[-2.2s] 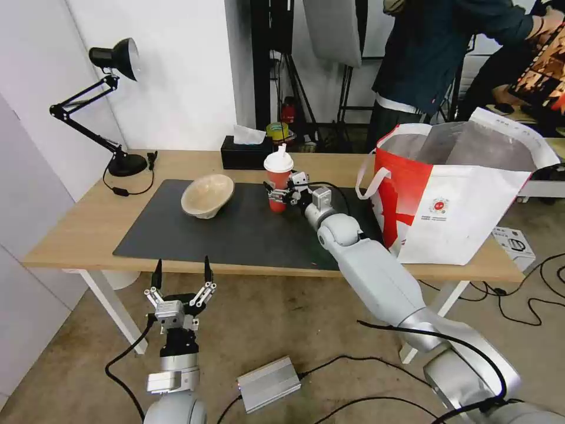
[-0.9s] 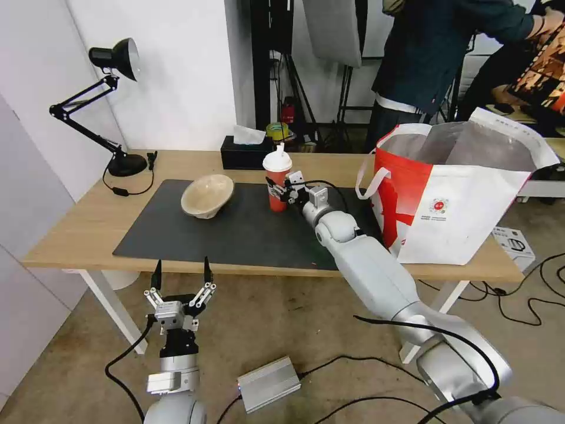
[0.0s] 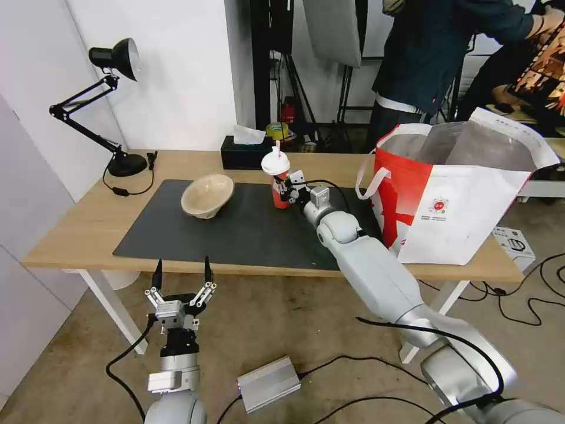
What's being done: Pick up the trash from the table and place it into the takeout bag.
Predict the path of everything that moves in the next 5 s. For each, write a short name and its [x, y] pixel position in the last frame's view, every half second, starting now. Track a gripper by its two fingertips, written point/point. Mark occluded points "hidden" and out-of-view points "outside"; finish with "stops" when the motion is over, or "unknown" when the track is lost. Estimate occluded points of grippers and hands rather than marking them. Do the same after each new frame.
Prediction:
red cup with white lid and straw: [278, 177] [279, 165] [292, 148] [303, 128] [323, 107] [365, 87] [402, 76] [429, 79] [443, 92] [444, 106] [446, 121]
robot's right gripper: [276, 173]/[275, 174] [276, 161]/[275, 162] [289, 144]/[287, 144] [300, 125]/[299, 125] [311, 107]/[309, 107] [358, 85]/[357, 86] [397, 71]/[396, 71] [420, 75]/[418, 75] [446, 88]/[444, 89] [450, 109]/[448, 109] [447, 124]/[445, 124]

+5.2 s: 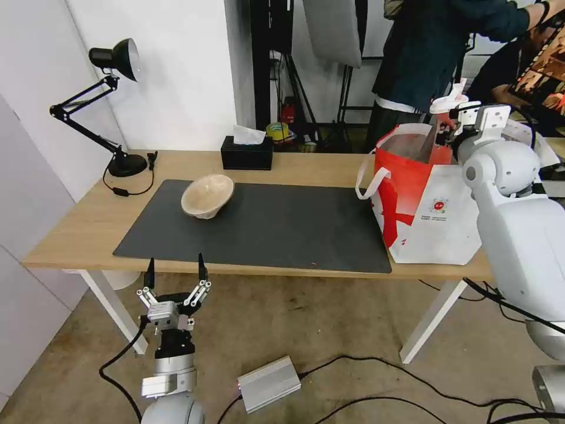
red cup with white lid and straw: [447, 127] [438, 144] [428, 160] hidden hidden hidden hidden hidden hidden hidden hidden
robot's right gripper: [445, 124]/[444, 124] [442, 132]/[434, 132] [455, 137]/[425, 140] [460, 137]/[419, 140] [461, 136]/[420, 138] [462, 128]/[419, 133] [463, 120]/[414, 132] [463, 135]/[406, 146] [466, 187]/[408, 191] [445, 217]/[390, 221] [435, 232]/[382, 234]

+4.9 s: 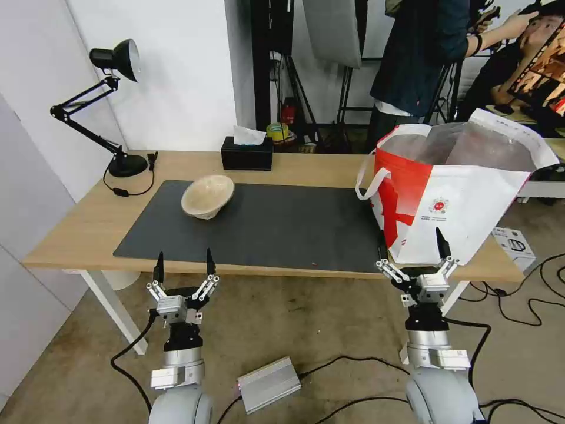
robot's left gripper: [161, 256]/[209, 251] [161, 255]/[209, 250] [161, 254]/[210, 249] [156, 224]/[205, 222] [171, 198]/[218, 203] [189, 185]/[232, 198] [206, 185]/[241, 204] [209, 184]/[240, 206] [201, 187]/[230, 209] [200, 190]/[228, 212] [198, 194]/[225, 216]
robot's right gripper: [437, 230]/[383, 233] [432, 238]/[379, 241] [432, 241]/[378, 243] [424, 241]/[371, 244] [417, 245]/[364, 248] [411, 247]/[358, 251] [411, 245]/[358, 250] [407, 247]/[354, 251] [405, 247]/[352, 251] [402, 248]/[350, 252] [398, 249]/[346, 253]

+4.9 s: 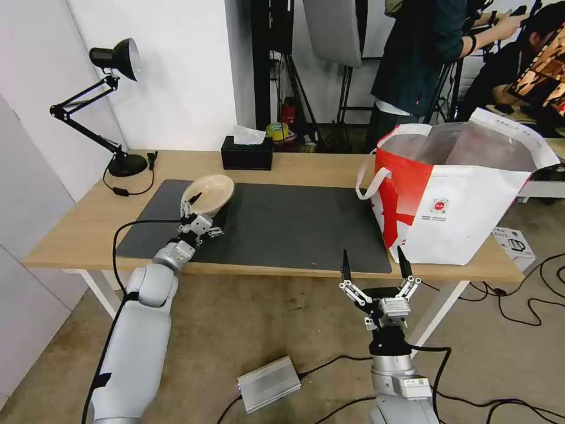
beige paper bowl: [207, 196] [207, 196] [207, 196] [200, 193] [193, 191] [185, 188] [188, 183] [197, 163] [223, 147] [251, 133] [282, 115]
robot's left gripper: [199, 194]/[226, 216] [191, 195]/[218, 216] [184, 191]/[212, 212] [192, 194]/[215, 209] [194, 196]/[202, 201] [197, 198]/[197, 198] [200, 193]/[200, 193] [210, 175]/[210, 175] [233, 161]/[233, 161] [262, 149]/[262, 149] [297, 130]/[298, 130]

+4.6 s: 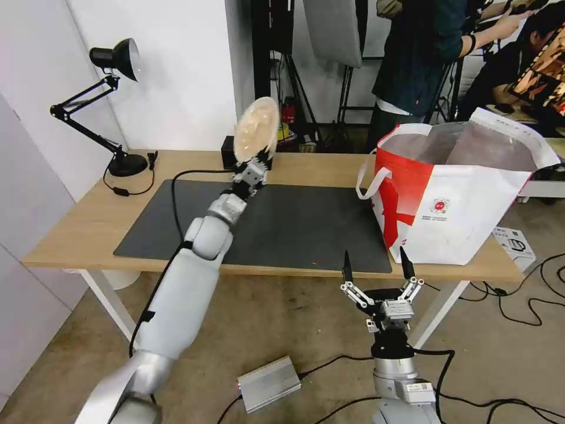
beige paper bowl: [257, 131] [288, 111] [316, 97] [345, 93] [368, 92] [384, 93] [402, 98] [410, 102] [414, 105] [418, 120] [422, 135]
robot's left gripper: [271, 146]/[271, 146] [302, 126]/[303, 126] [327, 116]/[327, 116] [356, 113]/[356, 113] [376, 114]/[376, 114] [391, 116]/[391, 116] [409, 122]/[409, 122] [417, 125]/[417, 125] [418, 128]/[418, 128] [416, 123]/[420, 132] [413, 109]/[425, 139]
robot's right gripper: [401, 249]/[347, 253] [397, 250]/[344, 254] [395, 249]/[342, 253] [391, 249]/[338, 253] [391, 249]/[338, 252] [389, 250]/[336, 254] [387, 250]/[334, 253] [385, 250]/[332, 252] [383, 248]/[330, 251] stops

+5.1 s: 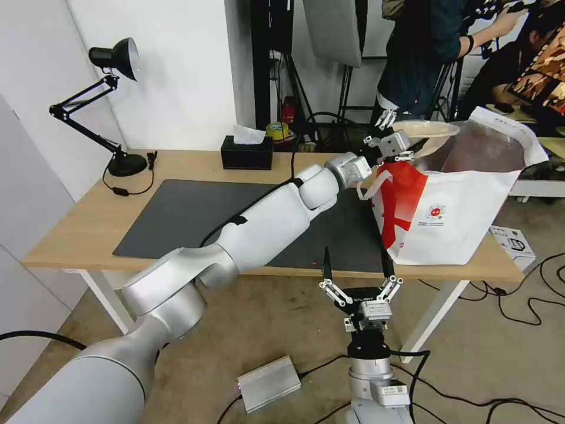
robot's left gripper: [411, 104]/[427, 140] [423, 107]/[436, 152] [430, 111]/[441, 157] [435, 101]/[449, 149] [436, 91]/[456, 139] [372, 54]/[409, 89] [291, 62]/[337, 81] [214, 114]/[261, 121] [174, 157]/[223, 161] [148, 211]/[201, 209] [146, 230]/[201, 228]
robot's right gripper: [381, 247]/[328, 249] [380, 245]/[327, 248] [380, 245]/[327, 248] [380, 245]/[327, 248] [382, 245]/[328, 248] [387, 239]/[333, 243] [389, 237]/[336, 242] [391, 234]/[339, 239] [392, 232]/[340, 239] [394, 235]/[342, 241] [404, 241]/[351, 246]

